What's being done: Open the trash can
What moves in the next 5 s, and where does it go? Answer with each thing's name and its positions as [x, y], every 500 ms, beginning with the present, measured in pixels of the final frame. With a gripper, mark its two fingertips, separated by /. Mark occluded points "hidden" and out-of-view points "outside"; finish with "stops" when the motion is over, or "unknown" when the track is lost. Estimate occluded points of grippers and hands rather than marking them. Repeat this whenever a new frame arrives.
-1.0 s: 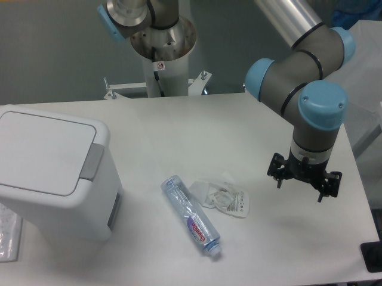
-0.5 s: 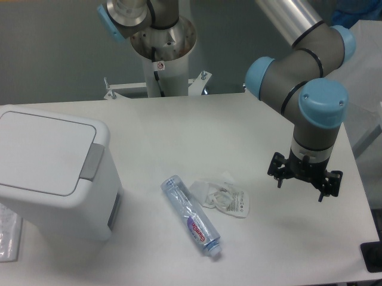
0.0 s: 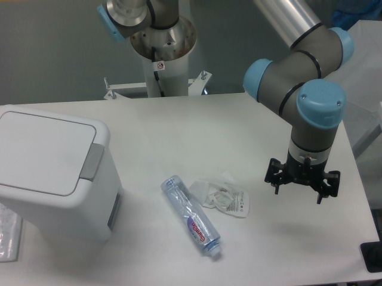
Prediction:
white trash can lid: [43, 153] [43, 153] [43, 153] [43, 153] [43, 153] [43, 153] [43, 153] [12, 123] [3, 120] stops
gripper: [319, 201]/[280, 193] [316, 204]/[276, 196] [288, 213]/[243, 213] [188, 191]/[140, 185] [144, 168]/[100, 158] [145, 171]/[101, 161] [143, 175]/[99, 165] [143, 176]/[99, 167] [143, 177]/[99, 167] [163, 178]/[115, 170] [245, 178]/[202, 178]

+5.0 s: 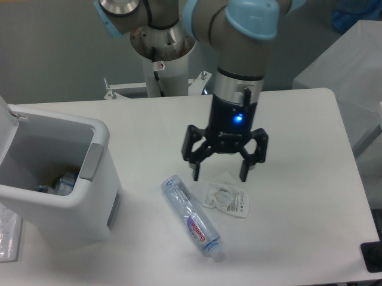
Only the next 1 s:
gripper: [245, 178]/[202, 178] [255, 188]/[213, 188] [296, 186]/[255, 183]

